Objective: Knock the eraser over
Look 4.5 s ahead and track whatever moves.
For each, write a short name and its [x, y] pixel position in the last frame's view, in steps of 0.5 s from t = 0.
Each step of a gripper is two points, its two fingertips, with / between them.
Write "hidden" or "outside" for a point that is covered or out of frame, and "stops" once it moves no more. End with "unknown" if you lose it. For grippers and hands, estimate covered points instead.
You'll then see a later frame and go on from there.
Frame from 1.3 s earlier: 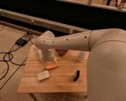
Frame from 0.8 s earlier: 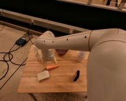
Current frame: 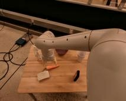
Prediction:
black eraser: [77, 76] [77, 76] [77, 76] [77, 76] [77, 76] [77, 76] [77, 76] [77, 76] [79, 77] [82, 79]
robot's right gripper: [45, 67]/[57, 66] [45, 67]/[57, 66] [45, 67]/[57, 66] [45, 67]/[57, 66] [51, 67]/[63, 66] [57, 68]/[68, 68] [60, 71]/[72, 72] [63, 72]/[74, 74] [65, 73]/[77, 75] [69, 74]/[80, 76]

